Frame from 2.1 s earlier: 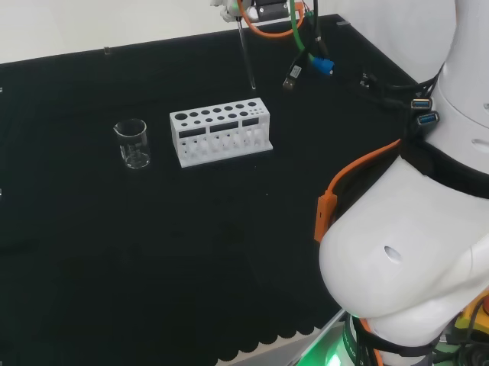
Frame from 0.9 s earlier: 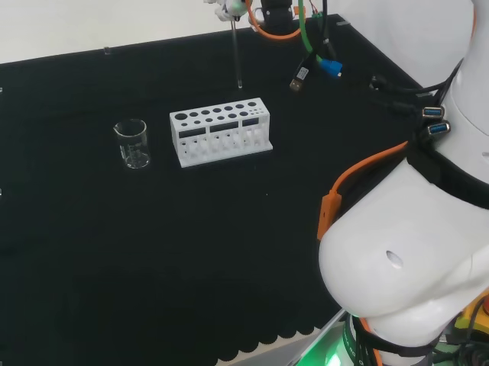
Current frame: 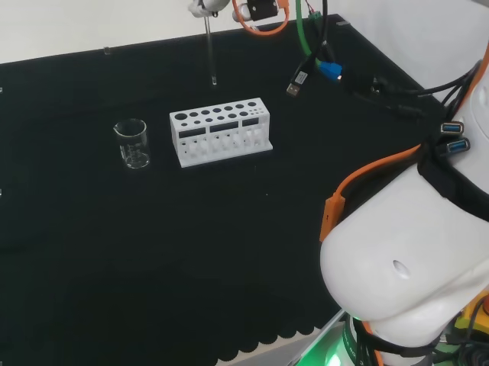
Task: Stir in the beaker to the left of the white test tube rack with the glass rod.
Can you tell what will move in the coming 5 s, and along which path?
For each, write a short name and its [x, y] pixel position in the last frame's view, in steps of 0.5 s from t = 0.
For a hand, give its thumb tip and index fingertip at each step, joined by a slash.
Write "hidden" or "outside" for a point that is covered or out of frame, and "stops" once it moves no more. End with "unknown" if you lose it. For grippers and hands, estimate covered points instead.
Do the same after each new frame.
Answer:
glass rod: [210, 47] [177, 57] [166, 56] [148, 56] [127, 62] [109, 67] [98, 72] [104, 80] [115, 88] [125, 97] [127, 111]
five-fingered robot hand: [208, 12]/[200, 13] [173, 22]/[166, 23] [160, 21]/[153, 22] [140, 20]/[133, 21] [117, 26]/[110, 28] [97, 31]/[89, 33] [86, 36]/[78, 38] [92, 44]/[85, 47] [103, 53]/[96, 56] [114, 62]/[107, 65] [120, 77]/[114, 80]

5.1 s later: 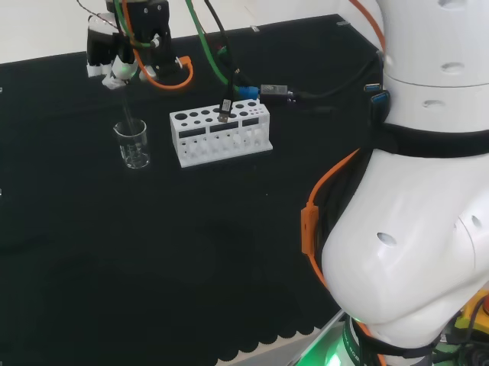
glass rod: [128, 114] [121, 121] [125, 117] [129, 113] [134, 109] [140, 116] [136, 117] [126, 120] [122, 121] [126, 118] [130, 115]
five-fingered robot hand: [121, 81]/[115, 84] [112, 90]/[105, 93] [118, 85]/[111, 88] [124, 81]/[117, 84] [129, 76]/[122, 79] [136, 82]/[129, 85] [131, 84]/[124, 87] [119, 87]/[112, 91] [113, 88]/[106, 92] [117, 85]/[110, 89] [121, 83]/[114, 86]

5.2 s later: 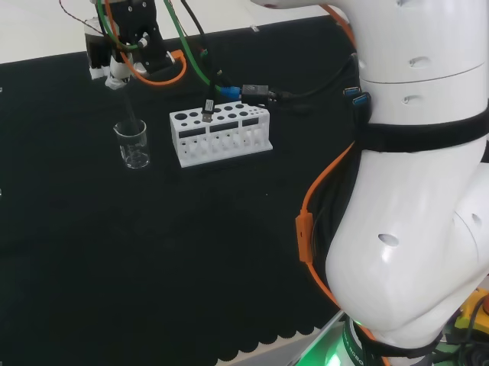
glass rod: [131, 114] [124, 115] [118, 116] [114, 116] [118, 108] [136, 103] [139, 113] [129, 121] [123, 118] [129, 114] [140, 112]
five-fingered robot hand: [122, 82]/[115, 85] [114, 82]/[107, 85] [106, 82]/[99, 85] [98, 83]/[91, 86] [110, 74]/[103, 77] [134, 69]/[127, 72] [138, 79]/[131, 82] [124, 88]/[117, 92] [116, 85]/[109, 88] [123, 80]/[117, 83] [138, 78]/[131, 81]

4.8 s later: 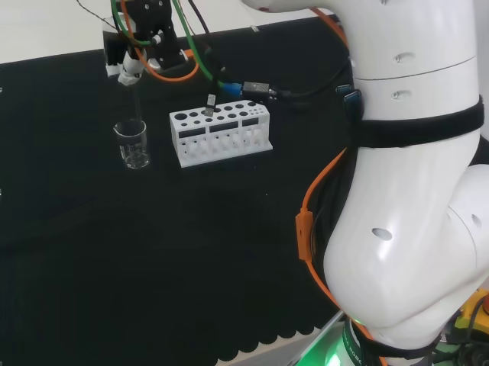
glass rod: [138, 111] [141, 113] [139, 115] [132, 117] [121, 124] [120, 123] [122, 119] [123, 116] [129, 111] [136, 109] [138, 109]
five-fingered robot hand: [134, 77]/[127, 80] [141, 79]/[134, 82] [136, 81]/[129, 84] [126, 84]/[119, 87] [108, 91]/[101, 95] [103, 91]/[96, 94] [108, 87]/[101, 90] [112, 83]/[105, 86] [123, 77]/[116, 80] [133, 76]/[127, 79] [134, 75]/[127, 78]

